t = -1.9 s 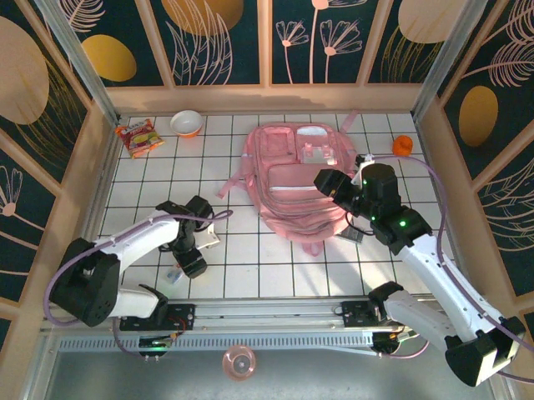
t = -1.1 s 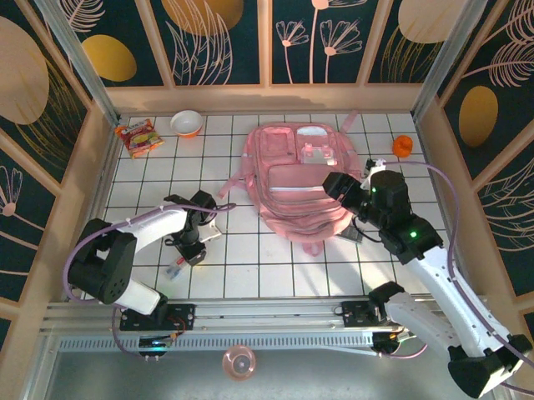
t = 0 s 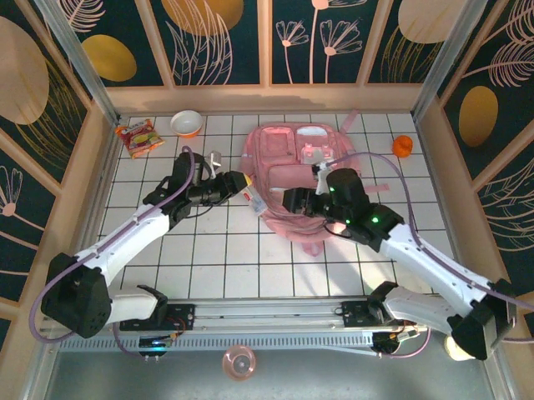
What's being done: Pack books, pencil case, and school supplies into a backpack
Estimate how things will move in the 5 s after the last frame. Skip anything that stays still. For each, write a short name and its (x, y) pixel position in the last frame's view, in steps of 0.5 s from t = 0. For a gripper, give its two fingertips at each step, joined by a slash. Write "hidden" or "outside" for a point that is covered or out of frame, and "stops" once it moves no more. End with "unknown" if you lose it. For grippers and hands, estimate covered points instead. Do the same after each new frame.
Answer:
pink backpack: (300, 180) (300, 180) (300, 180) (300, 180) (301, 179) (301, 177) (302, 178) (302, 179) (303, 180) (301, 183) (290, 187)
small clear stationery packet with red label: (254, 198) (259, 198) (261, 198) (318, 186) (362, 178) (359, 183) (348, 191) (328, 182) (318, 176) (320, 176) hidden
robot's left gripper: (241, 186)/(247, 181) (251, 191)/(254, 184) (251, 192)/(255, 182) (254, 160)/(274, 159) (294, 185)/(303, 210) (304, 190)/(304, 190) (302, 157)/(303, 157) (304, 155)/(305, 155) (305, 155)/(305, 155) (303, 157)/(303, 157) (287, 194)/(287, 194)
robot's right gripper: (284, 197)/(300, 196) (264, 201)/(277, 197) (265, 202)/(269, 201) (334, 181)/(337, 183) (364, 186)/(365, 189) (364, 192)/(366, 195) (338, 208)/(340, 210) (311, 185)/(313, 187) (308, 167)/(313, 176) (332, 174)/(342, 186) (348, 181)/(360, 192)

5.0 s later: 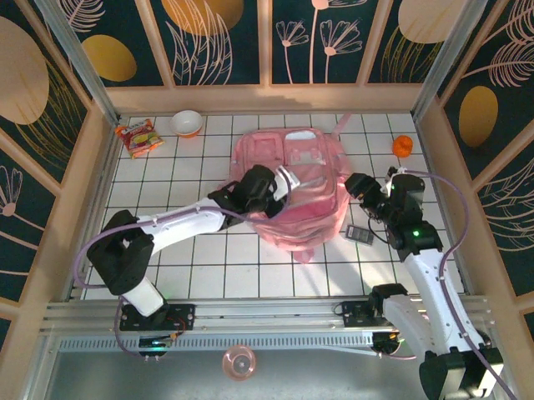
pink backpack: (290, 187) (276, 197) (276, 197) (276, 197) (276, 197) (282, 198) (282, 198) (283, 199) (283, 197) (281, 193) (279, 188)
robot's left gripper: (287, 192)/(287, 193) (273, 214)/(278, 220) (210, 176)/(232, 182) (204, 190)/(223, 188) (206, 195)/(224, 192) (230, 196)/(243, 197) (234, 191)/(245, 204) (243, 195)/(247, 202) (243, 200)/(244, 201) (243, 202)/(243, 202) (248, 214)/(248, 214)
robot's right gripper: (348, 181)/(360, 192) (335, 184)/(350, 191) (282, 210)/(294, 194) (269, 226)/(271, 207) (268, 221)/(268, 218) (287, 196)/(287, 196) (288, 198)/(288, 198) (287, 198)/(287, 198) (287, 196)/(287, 195) (280, 194)/(280, 194) (276, 195)/(276, 193)

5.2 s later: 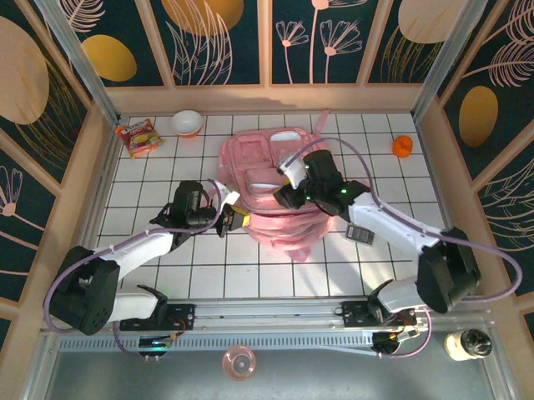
pink backpack: (278, 187) (278, 186) (278, 185) (276, 184) (267, 181) (259, 177) (259, 177) (259, 177) (256, 178) stops
robot's left gripper: (249, 216)/(249, 216) (248, 220)/(248, 220) (248, 220)/(248, 220) (250, 221)/(250, 221) (265, 226)/(265, 226) (262, 201)/(274, 223) (253, 200)/(260, 228) (260, 210)/(260, 210) (253, 205)/(253, 205) (256, 206)/(257, 208) (253, 190)/(263, 211)
robot's right gripper: (276, 193)/(284, 184) (282, 216)/(292, 223) (277, 210)/(284, 221) (277, 216)/(278, 217) (274, 209)/(275, 210) (287, 197)/(295, 200) (296, 207)/(305, 207) (295, 206)/(305, 205) (283, 211)/(292, 206) (275, 197)/(284, 199) (277, 191)/(280, 192)

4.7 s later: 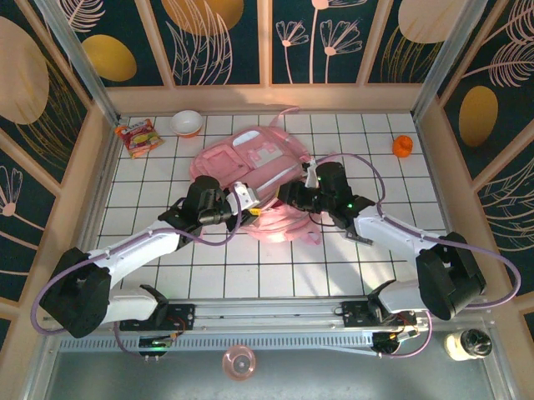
pink backpack: (254, 180) (253, 179) (253, 176) (253, 178) (253, 178) (253, 178) (253, 179) (252, 180) (254, 184) (258, 190) (263, 193)
robot's left gripper: (255, 200)/(259, 209) (254, 188)/(264, 212) (260, 200)/(260, 201) (261, 203)/(261, 203) (261, 204)/(261, 204) (261, 202)/(261, 202) (258, 202)/(258, 202) (224, 187)/(240, 188) (218, 225)/(225, 215) (216, 189)/(226, 175) (207, 207)/(213, 191)
robot's right gripper: (277, 193)/(281, 194) (277, 191)/(280, 192) (282, 194)/(291, 195) (275, 213)/(287, 210) (268, 211)/(277, 207) (270, 209)/(272, 208) (295, 199)/(295, 199) (291, 214)/(291, 214) (281, 221)/(281, 221) (246, 234)/(246, 234) (233, 231)/(233, 231)

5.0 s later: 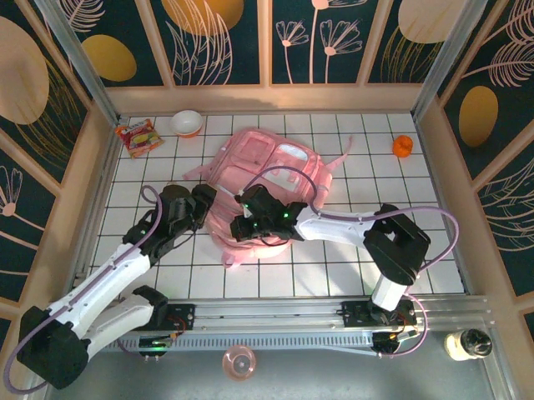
pink backpack: (263, 193) (259, 193) (256, 193) (255, 193) (255, 193) (254, 180) (256, 183) (258, 184) (255, 193) (249, 194) (248, 194)
robot's left gripper: (207, 207)/(213, 191) (221, 219)/(226, 209) (219, 209)/(219, 209) (213, 209)/(213, 207) (210, 218)/(217, 206) (210, 193)/(222, 189) (216, 178)/(232, 202) (226, 189)/(231, 206) (231, 208)/(231, 208) (232, 192)/(241, 214) (244, 202)/(246, 207)
robot's right gripper: (233, 231)/(233, 231) (232, 230)/(232, 230) (263, 222)/(263, 222) (287, 223)/(290, 222) (256, 222)/(264, 224) (266, 195)/(266, 195) (269, 187)/(269, 187) (272, 189)/(272, 189) (272, 188)/(272, 188) stops

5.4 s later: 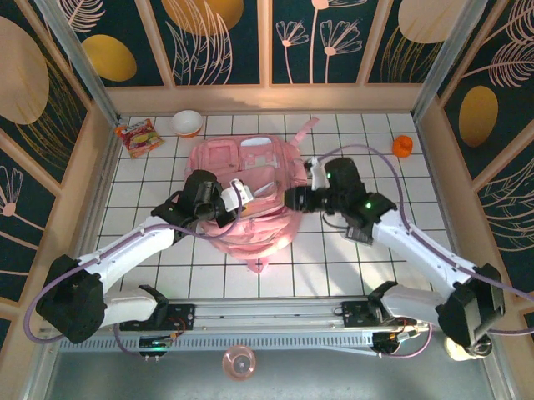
robot's left gripper: (245, 200)/(245, 201) (247, 198)/(247, 198) (250, 197)/(250, 198) (251, 196)/(251, 196) (245, 187)/(253, 203) (246, 211)/(252, 228) (249, 214)/(249, 214) (245, 215)/(245, 216) (245, 215)/(245, 216) (243, 214)/(243, 214) (235, 206)/(242, 224)
robot's right gripper: (283, 198)/(291, 196) (259, 228)/(269, 226) (257, 219)/(267, 217) (266, 216)/(267, 216) (268, 218)/(268, 218) (261, 220)/(261, 220) (267, 216)/(267, 216) (278, 214)/(278, 214) (276, 218)/(280, 218) (283, 215)/(283, 215) (266, 225)/(266, 225)

